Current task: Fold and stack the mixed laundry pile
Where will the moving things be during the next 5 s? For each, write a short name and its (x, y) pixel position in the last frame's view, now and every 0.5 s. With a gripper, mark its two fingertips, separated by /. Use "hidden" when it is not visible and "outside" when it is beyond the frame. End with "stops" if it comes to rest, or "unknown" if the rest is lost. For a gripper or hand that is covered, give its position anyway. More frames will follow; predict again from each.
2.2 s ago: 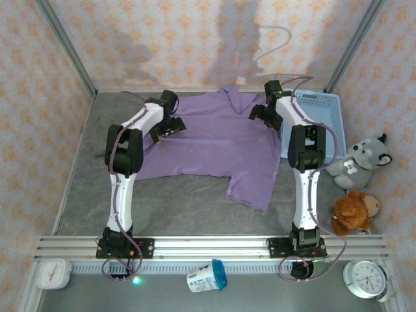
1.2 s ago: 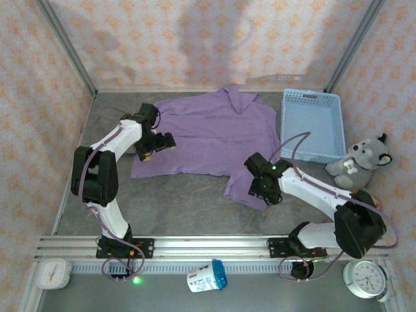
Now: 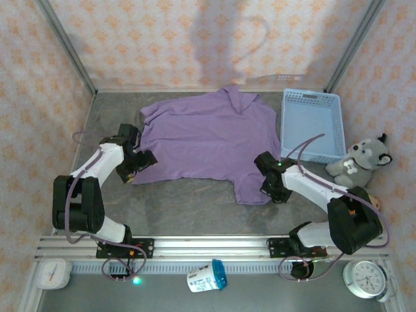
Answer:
purple t-shirt: (211, 143) (210, 143) (210, 145) (208, 139) (207, 133) (207, 129) (207, 129) (207, 129) (209, 135) (211, 148) (211, 148)
robot's left gripper: (133, 176)/(152, 165) (131, 186)/(141, 177) (132, 183)/(133, 183) (132, 180)/(132, 180) (133, 151)/(133, 151) (129, 137)/(143, 126) (141, 139)/(146, 135) (159, 152)/(162, 149) (161, 162)/(165, 160) (146, 176)/(157, 171) (146, 173)/(155, 169)
robot's right gripper: (276, 195)/(276, 195) (272, 193)/(273, 193) (274, 194)/(274, 194) (286, 187)/(286, 187) (283, 146)/(283, 146) (264, 102)/(276, 110) (257, 130)/(265, 134) (243, 151)/(249, 154) (255, 162)/(261, 165) (255, 179)/(262, 182) (263, 167)/(270, 170)

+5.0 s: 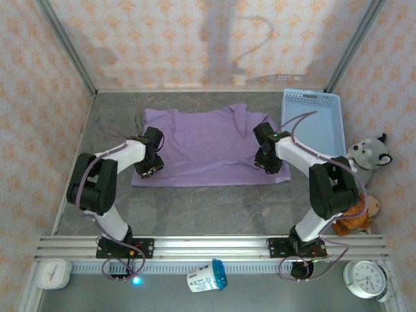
purple t-shirt: (211, 148) (210, 158) stops
robot's left gripper: (146, 173)/(155, 169) (141, 187)/(150, 181) (139, 178)/(154, 166) (138, 178)/(154, 166) (138, 179)/(153, 167) (137, 179)/(153, 167) (136, 182)/(151, 170) (149, 174)/(164, 165) (155, 170)/(171, 162) stops
robot's right gripper: (262, 166)/(269, 169) (271, 186)/(278, 189) (254, 170)/(265, 177) (254, 173)/(258, 175) (254, 173)/(262, 178) (253, 162)/(254, 162) (239, 135)/(246, 138) (247, 150)/(256, 153) (238, 154)/(245, 156) (242, 152)/(242, 152) (228, 148)/(238, 150)

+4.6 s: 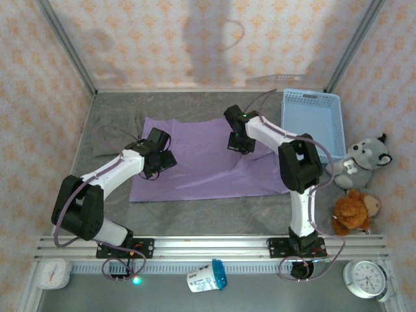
purple t-shirt: (210, 160) (210, 159) (210, 164) (210, 169) stops
robot's left gripper: (154, 170)/(170, 162) (154, 171)/(170, 163) (153, 179)/(168, 173) (146, 196)/(161, 189) (145, 173)/(164, 164) (145, 149)/(163, 141) (150, 148)/(167, 140) (145, 139)/(161, 130) (145, 133)/(155, 127) (148, 137)/(155, 131) (151, 131)/(151, 131)
robot's right gripper: (240, 150)/(240, 151) (228, 148)/(240, 150) (250, 165)/(263, 168) (255, 180)/(267, 185) (247, 152)/(260, 158) (245, 144)/(252, 148) (243, 153)/(249, 156) (253, 144)/(254, 144) (257, 126)/(257, 126) (257, 128)/(257, 128) (261, 125)/(261, 125)

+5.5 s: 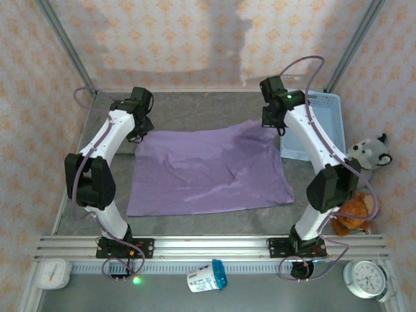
purple t-shirt: (211, 171) (211, 180) (211, 183) (211, 185) (211, 185) (212, 185) (213, 187) (212, 184) (209, 179) (205, 174) (205, 174)
robot's left gripper: (138, 134)/(138, 134) (134, 162)/(136, 162) (134, 159)/(151, 149) (152, 158)/(168, 150) (150, 162)/(167, 153) (151, 163)/(168, 156) (150, 163)/(167, 156) (151, 162)/(168, 156) (148, 166)/(163, 159) (135, 170)/(150, 162) (131, 170)/(146, 162)
robot's right gripper: (277, 122)/(277, 122) (287, 155)/(290, 155) (257, 155)/(268, 157) (243, 163)/(251, 164) (249, 167)/(250, 167) (249, 169)/(258, 170) (254, 169)/(255, 169) (254, 179)/(262, 180) (249, 165)/(256, 166) (232, 142)/(240, 143) (237, 149)/(254, 152)

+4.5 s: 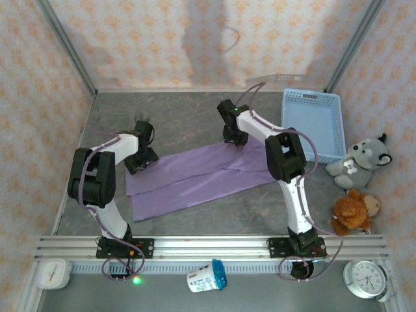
robot's right gripper: (232, 141)/(240, 142) (237, 149)/(254, 152) (220, 158)/(236, 159) (235, 175)/(251, 177) (235, 162)/(248, 166) (241, 169)/(245, 170) (244, 168)/(244, 168) (229, 176)/(238, 179) (231, 176)/(236, 177) (235, 174)/(238, 173) (226, 172)/(229, 172)

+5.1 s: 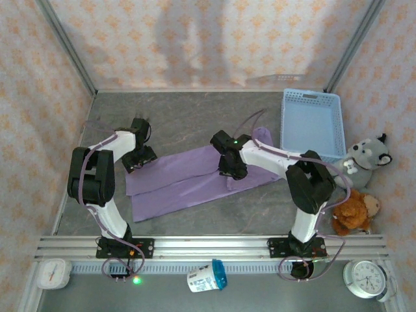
purple t-shirt: (205, 174) (205, 174) (205, 174) (205, 174) (204, 172) (203, 172) (203, 171) (211, 156) (212, 157) (215, 155) (218, 154)
robot's left gripper: (133, 169)/(149, 161) (139, 160)/(154, 151) (157, 169)/(170, 163) (152, 171)/(165, 165) (148, 169)/(164, 163) (163, 158)/(165, 157) (167, 168)/(167, 168) (189, 165)/(189, 165) (189, 154)/(189, 154) (186, 168)/(186, 168) (201, 178)/(201, 178)
robot's right gripper: (226, 173)/(234, 175) (249, 139)/(258, 143) (257, 129)/(265, 133) (258, 130)/(259, 130) (259, 120)/(269, 125) (249, 143)/(258, 146) (245, 164)/(253, 168) (243, 116)/(250, 121) (240, 121)/(251, 126) (233, 140)/(243, 146) (222, 125)/(232, 130)

